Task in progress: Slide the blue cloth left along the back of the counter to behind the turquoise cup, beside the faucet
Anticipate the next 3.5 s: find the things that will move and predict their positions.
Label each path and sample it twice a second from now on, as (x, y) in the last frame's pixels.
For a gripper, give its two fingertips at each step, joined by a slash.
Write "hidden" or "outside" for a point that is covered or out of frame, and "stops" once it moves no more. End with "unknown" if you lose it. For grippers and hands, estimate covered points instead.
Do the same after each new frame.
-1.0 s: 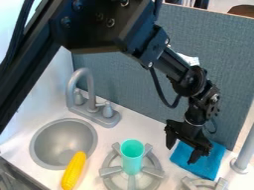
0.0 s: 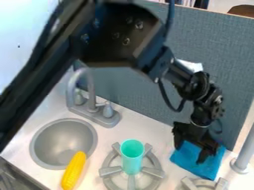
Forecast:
blue cloth: (198, 155) (198, 155) (197, 152) (172, 133) (162, 130) (144, 126) (136, 127) (133, 128)
robot gripper: (177, 149)/(198, 163) (182, 153)/(203, 168) (180, 150)/(199, 165) (155, 133)/(173, 146) (146, 129)/(164, 141) (128, 127)/(146, 138) (117, 131)/(137, 139) (113, 131)/(133, 139)

